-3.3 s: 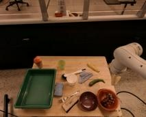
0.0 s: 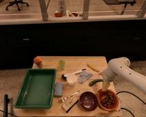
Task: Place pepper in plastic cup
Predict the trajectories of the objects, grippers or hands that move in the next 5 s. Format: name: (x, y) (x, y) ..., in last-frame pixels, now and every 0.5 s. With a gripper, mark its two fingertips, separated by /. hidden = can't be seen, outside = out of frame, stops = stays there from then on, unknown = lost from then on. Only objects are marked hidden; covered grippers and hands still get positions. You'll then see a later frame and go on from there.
green chili pepper: (96, 82) (96, 82) (96, 82) (96, 82) (96, 81) (94, 79) (92, 78) (91, 76) (89, 75) (87, 73) (86, 71)
robot's right gripper: (102, 89)/(98, 74) (102, 87)/(96, 73) (101, 86)/(94, 73) (100, 85)/(92, 72) (98, 86)/(92, 75) (95, 82)/(93, 79) (96, 80)/(95, 80) (95, 76)/(95, 76) (93, 75)/(93, 74) (91, 73)/(91, 72) (88, 70)/(87, 69)

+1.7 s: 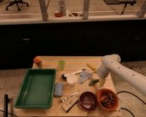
green chili pepper: (96, 82) (95, 80) (93, 79) (92, 77) (90, 76) (88, 74) (87, 72) (85, 71) (84, 69) (82, 68) (80, 66)
robot's right gripper: (99, 85)/(92, 73) (97, 85)/(92, 77) (95, 81)/(94, 80) (95, 78)/(95, 78) (95, 76)/(95, 75) (92, 74)/(92, 73) (89, 71)/(88, 71) (87, 69)/(87, 69) (85, 68)/(84, 68) (82, 67)/(81, 66) (78, 66)/(78, 65)

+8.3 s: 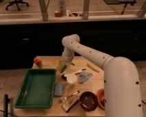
green chili pepper: (66, 67) (66, 68) (66, 68) (65, 66) (63, 63) (61, 61) (61, 61) (60, 61) (60, 62) stops
robot's right gripper: (64, 67)/(63, 67) (63, 68)/(63, 68) (63, 69)/(63, 69) (63, 67)/(62, 66) (61, 64)/(60, 63) (58, 62)/(57, 61) (57, 63)/(54, 61) (61, 65)/(52, 58) (64, 65)/(53, 58) (64, 65)/(54, 58) (65, 64)/(54, 57)

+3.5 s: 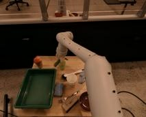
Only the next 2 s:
robot's right gripper: (61, 65)/(52, 58) (64, 65)/(53, 58) (64, 65)/(54, 58) (65, 64)/(54, 57) (66, 64)/(55, 57)

